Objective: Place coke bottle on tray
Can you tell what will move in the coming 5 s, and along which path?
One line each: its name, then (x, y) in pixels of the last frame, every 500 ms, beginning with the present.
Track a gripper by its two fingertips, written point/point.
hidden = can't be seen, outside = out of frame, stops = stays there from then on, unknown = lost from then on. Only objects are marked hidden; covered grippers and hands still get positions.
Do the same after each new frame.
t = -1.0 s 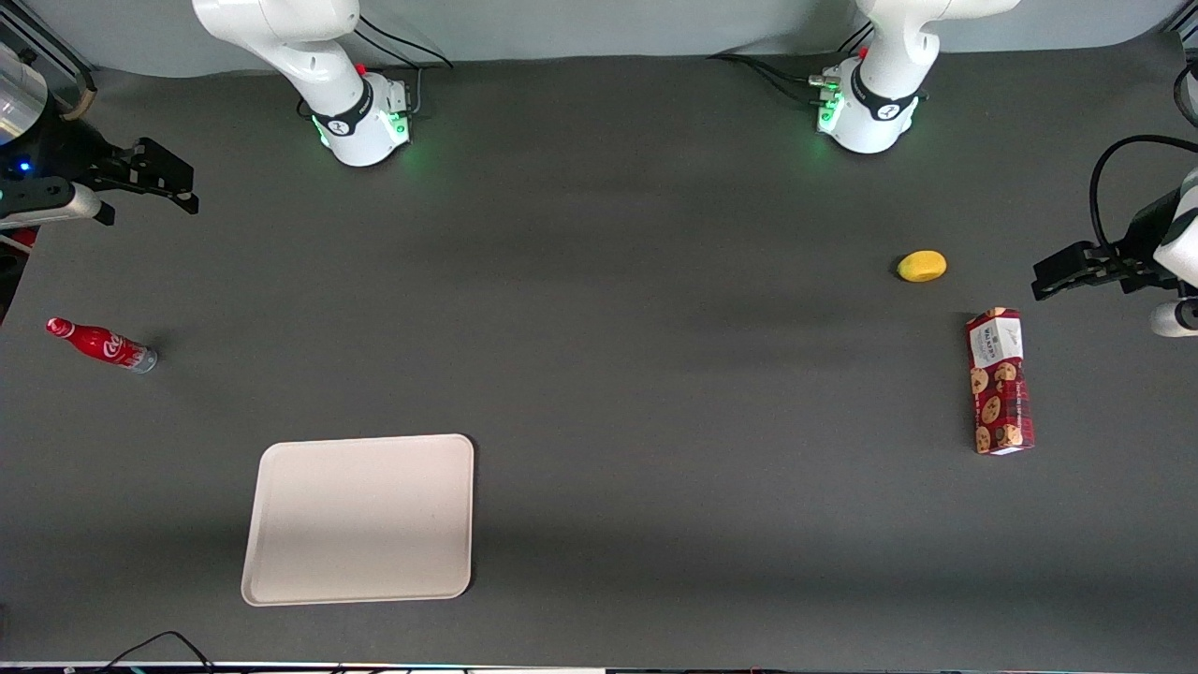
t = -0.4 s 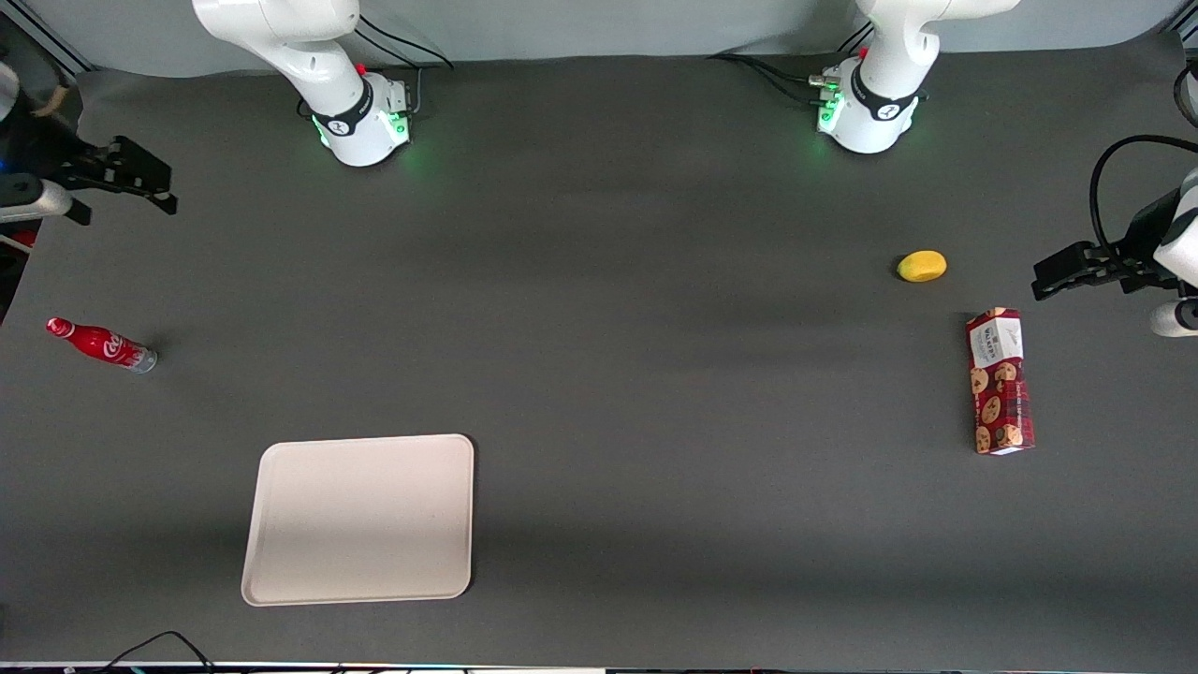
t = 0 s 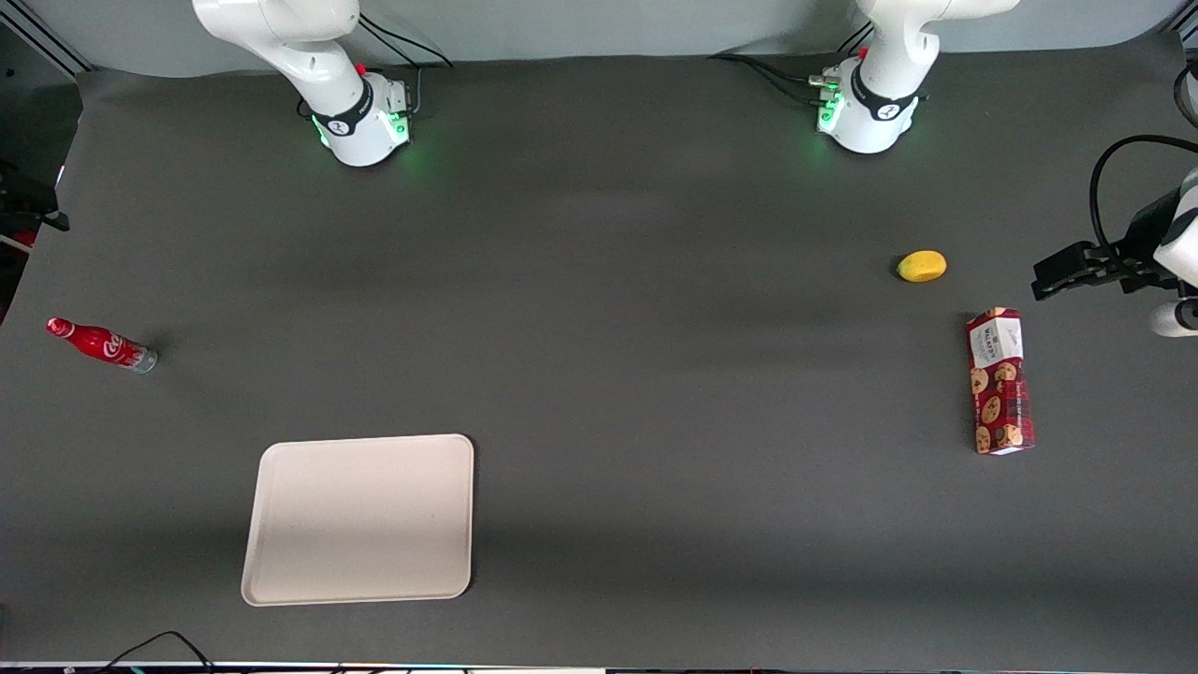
red coke bottle: (105, 346) (105, 346) (105, 346) (105, 346) (105, 346) (106, 348) (110, 353) (139, 368) (168, 383) (198, 404) (238, 478)
gripper: outside/(68, 226) outside/(50, 251) (12, 329)/(71, 294) (45, 350)/(94, 313) (54, 342)/(88, 315) (68, 338)/(84, 326) (68, 346)/(83, 333) (35, 340)/(52, 325) (19, 316)/(42, 298) (156, 409)/(176, 393) (202, 486)/(220, 472)

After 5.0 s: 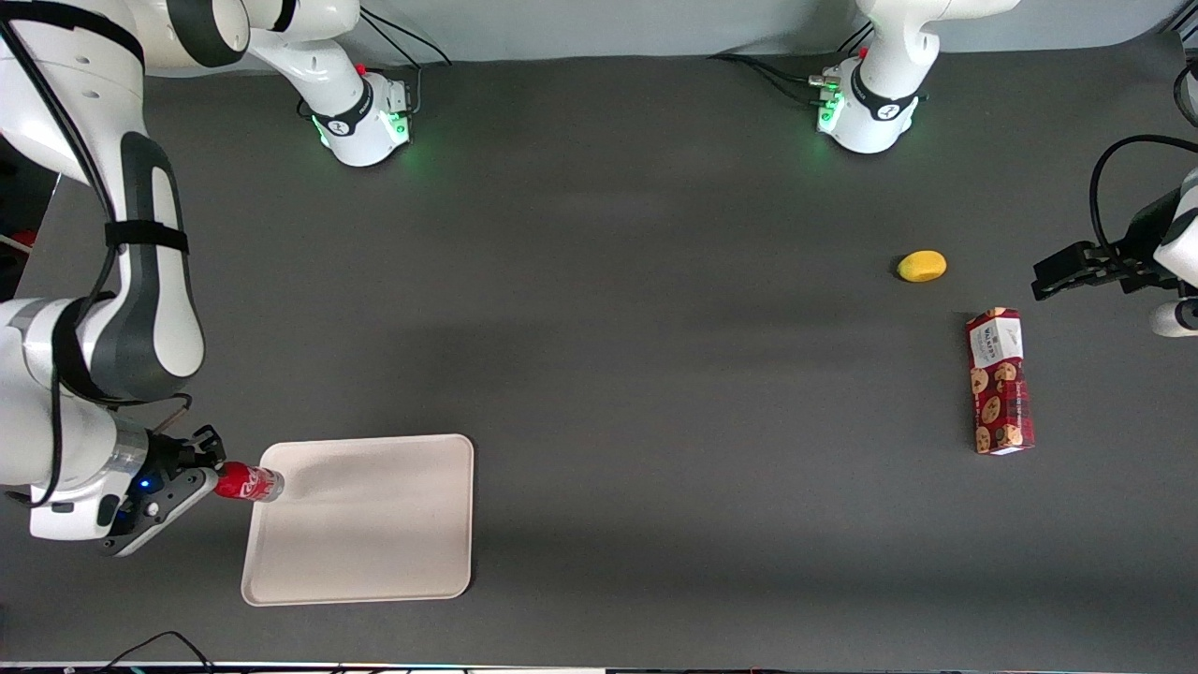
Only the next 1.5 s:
red coke bottle: (240, 481) (262, 496) stops
gripper: (203, 487)/(221, 473) (228, 498)/(245, 485) (194, 489)/(248, 456) (147, 324)/(218, 305)

